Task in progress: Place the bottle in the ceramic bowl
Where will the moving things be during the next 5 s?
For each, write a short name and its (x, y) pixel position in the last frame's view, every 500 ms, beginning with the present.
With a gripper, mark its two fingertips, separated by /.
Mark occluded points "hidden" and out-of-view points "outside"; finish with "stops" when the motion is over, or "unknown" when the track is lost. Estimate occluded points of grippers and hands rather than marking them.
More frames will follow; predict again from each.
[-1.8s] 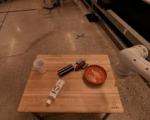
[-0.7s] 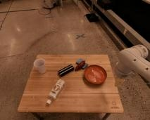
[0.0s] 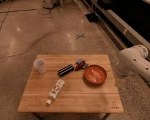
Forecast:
robot's right gripper: (115, 85)/(112, 71) (115, 85)/(112, 71) (99, 88)/(93, 75) (81, 88)/(73, 77) (68, 88)/(59, 79) (57, 91)/(46, 84) (53, 92)/(41, 86) (53, 92)/(41, 86) (53, 92)/(41, 86) (59, 91)/(47, 85) (60, 92)/(48, 85)

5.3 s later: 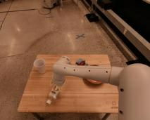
clear plastic bottle with white label: (56, 91) (56, 91) (56, 92) (59, 90) (68, 86) (81, 81) (91, 77) (95, 72) (96, 72) (96, 73) (95, 74)
robot's right gripper: (60, 91)/(49, 84) (63, 91)/(52, 85) (60, 92)/(50, 87) (60, 88)/(57, 87) (69, 82)/(68, 81) (83, 77)/(82, 77) (91, 73)/(90, 72) (98, 72)/(92, 66) (100, 72)/(91, 64) stops

